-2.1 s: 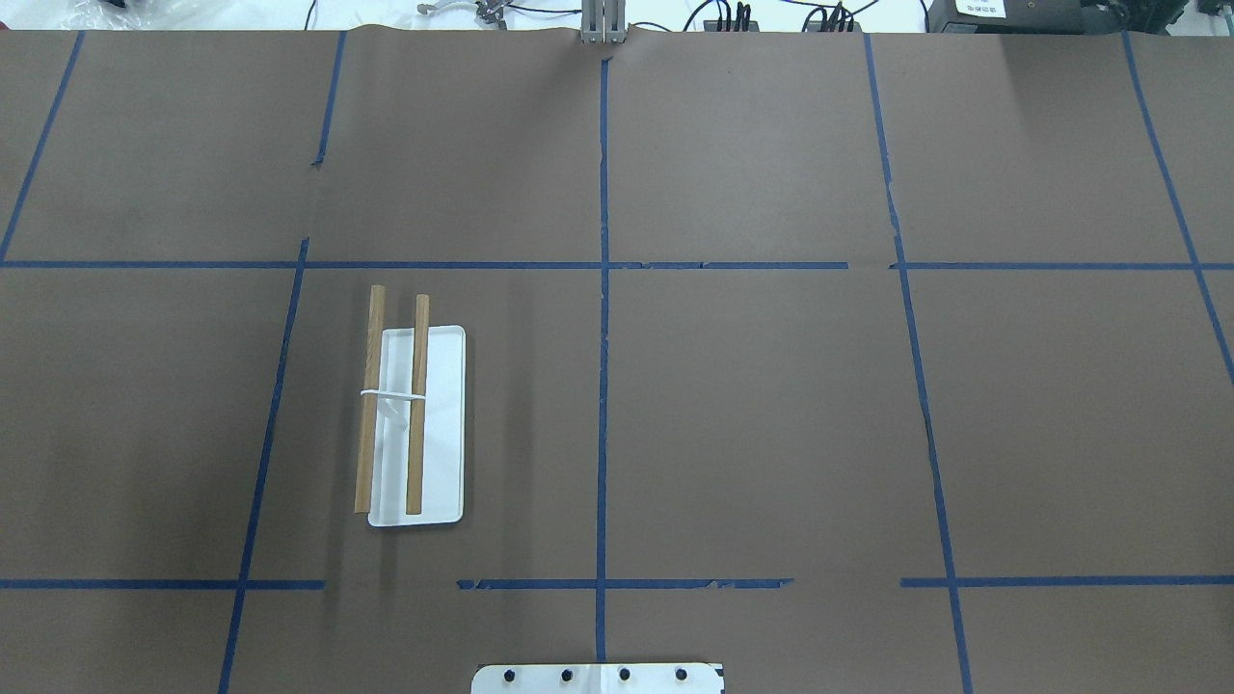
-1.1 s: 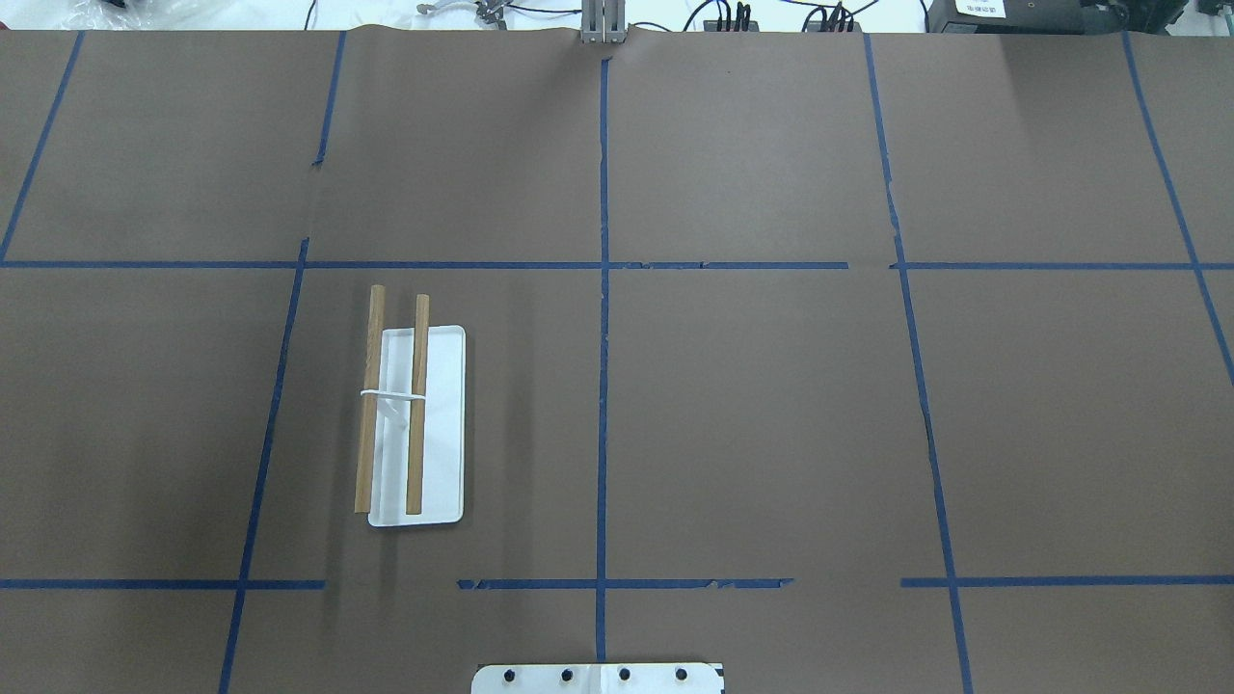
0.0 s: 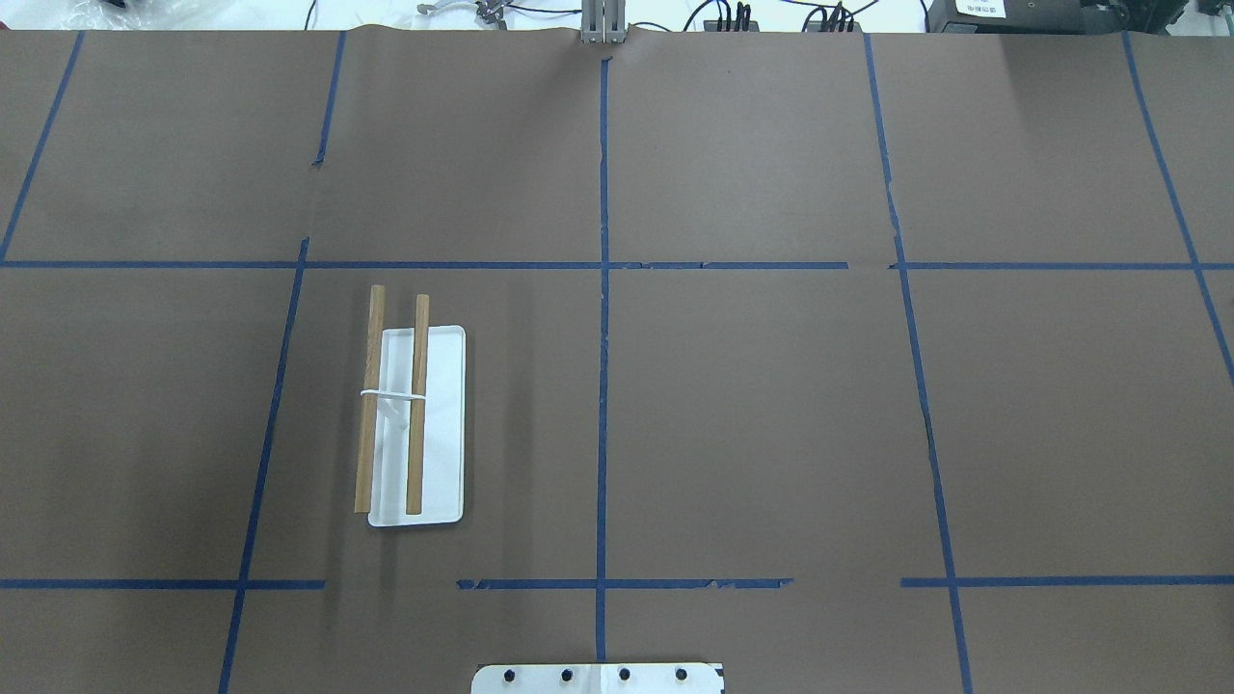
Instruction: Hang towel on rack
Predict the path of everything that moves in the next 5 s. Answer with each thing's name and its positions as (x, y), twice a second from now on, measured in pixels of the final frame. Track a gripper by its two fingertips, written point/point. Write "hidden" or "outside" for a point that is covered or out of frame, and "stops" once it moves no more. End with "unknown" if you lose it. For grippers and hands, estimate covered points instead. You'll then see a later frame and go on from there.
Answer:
purple towel: hidden hidden (1217, 200) (1145, 163) (1002, 104) (854, 131) (724, 179) (651, 217) (623, 251) stops
robot's left gripper: outside outside outside outside outside/(10, 84) (182, 139)/(238, 102) (362, 179)/(414, 118) (507, 219)/(555, 148) (539, 211)/(587, 139) (547, 219)/(595, 148) (556, 234)/(605, 164)
robot's right gripper: outside outside outside outside (1038, 51)/(1040, 50) (858, 81)/(861, 81) (726, 136)/(729, 136) (665, 168)/(668, 168) (632, 205)/(635, 205) (620, 219)/(623, 219) (619, 209)/(622, 209)

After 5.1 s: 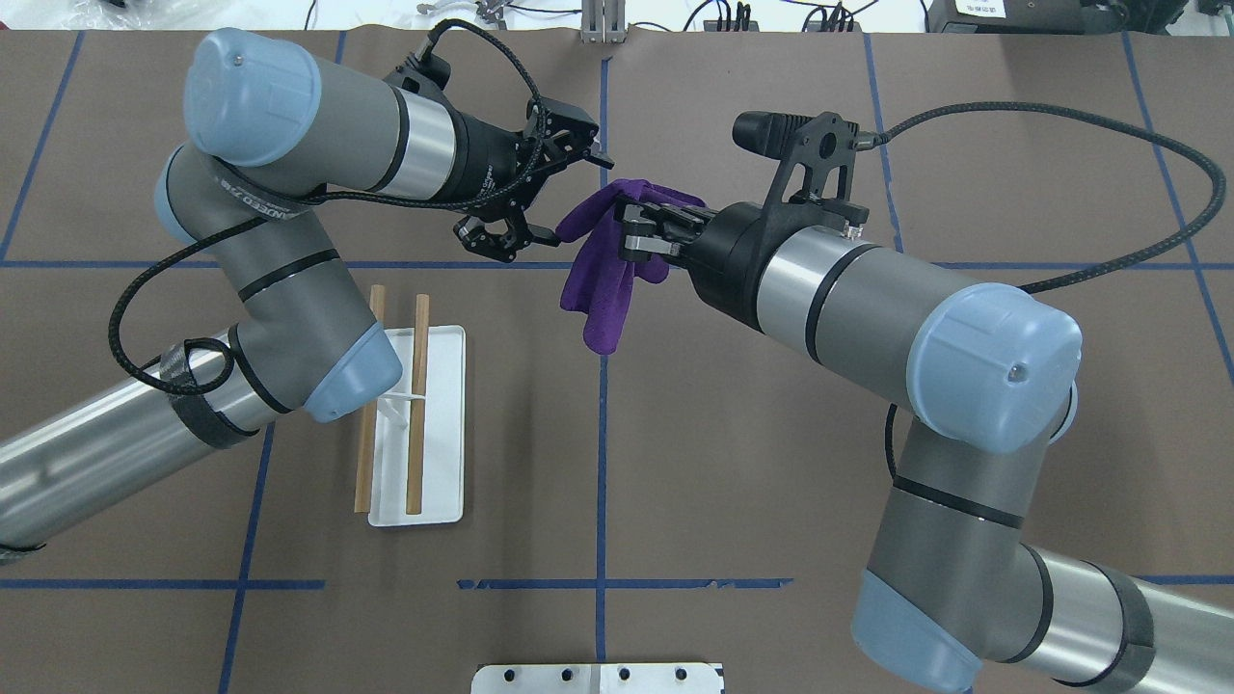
purple towel: (615, 254) (615, 253) (615, 255) (619, 257) (621, 263) (619, 253) (573, 209) (574, 249) (526, 330) (500, 414) (425, 384)
robot's left gripper: (557, 235)/(606, 165) (564, 234)/(607, 174) (588, 210)/(594, 200) (587, 201)/(588, 200) (572, 174)/(573, 172) (573, 146)/(574, 145) (568, 97)/(569, 95) (562, 131)/(563, 130) (501, 231)/(503, 229) (446, 322)/(447, 320) (326, 297)/(327, 296)
robot's right gripper: (619, 208)/(623, 208) (620, 205)/(623, 205) (619, 205)/(623, 205) (620, 204)/(624, 204) (603, 218)/(659, 217) (685, 289)/(759, 282) (847, 268)/(921, 266) (972, 275)/(1057, 262) (1149, 256)/outside outside outside

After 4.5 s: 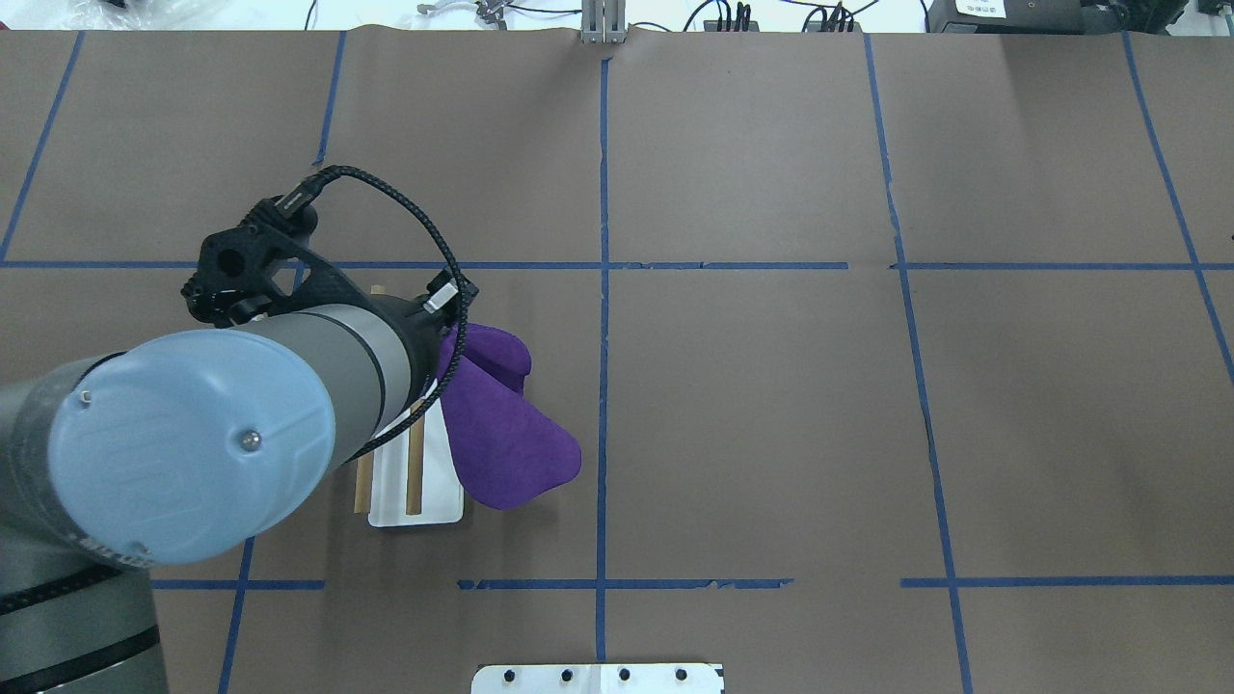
purple towel: (501, 422) (417, 380) stops
robot's left gripper: (438, 322)/(439, 321) (315, 296)/(316, 295) (240, 301)/(241, 300) (222, 316)/(254, 297) (177, 304)/(274, 272) (115, 217)/(221, 213) (14, 152)/(119, 170) outside outside outside outside

